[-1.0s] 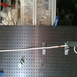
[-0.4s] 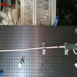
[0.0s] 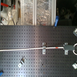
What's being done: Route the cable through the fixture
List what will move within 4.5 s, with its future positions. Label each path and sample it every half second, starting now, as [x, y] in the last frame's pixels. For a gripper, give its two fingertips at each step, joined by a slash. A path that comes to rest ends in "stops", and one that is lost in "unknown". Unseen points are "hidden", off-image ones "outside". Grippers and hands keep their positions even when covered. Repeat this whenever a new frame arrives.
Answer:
white cable with red band: [32, 49] [30, 49] [27, 48] [26, 48] [24, 48] [22, 48] [22, 48] stops
robot's right gripper: [76, 47]/[76, 46] [72, 47]/[72, 46] [67, 48]/[67, 48] [64, 50]/[64, 49] [62, 52]/[62, 51] [57, 51]/[57, 50] [57, 52]/[57, 51] [57, 54]/[57, 53] [57, 55]/[57, 54] [56, 53]/[56, 53]

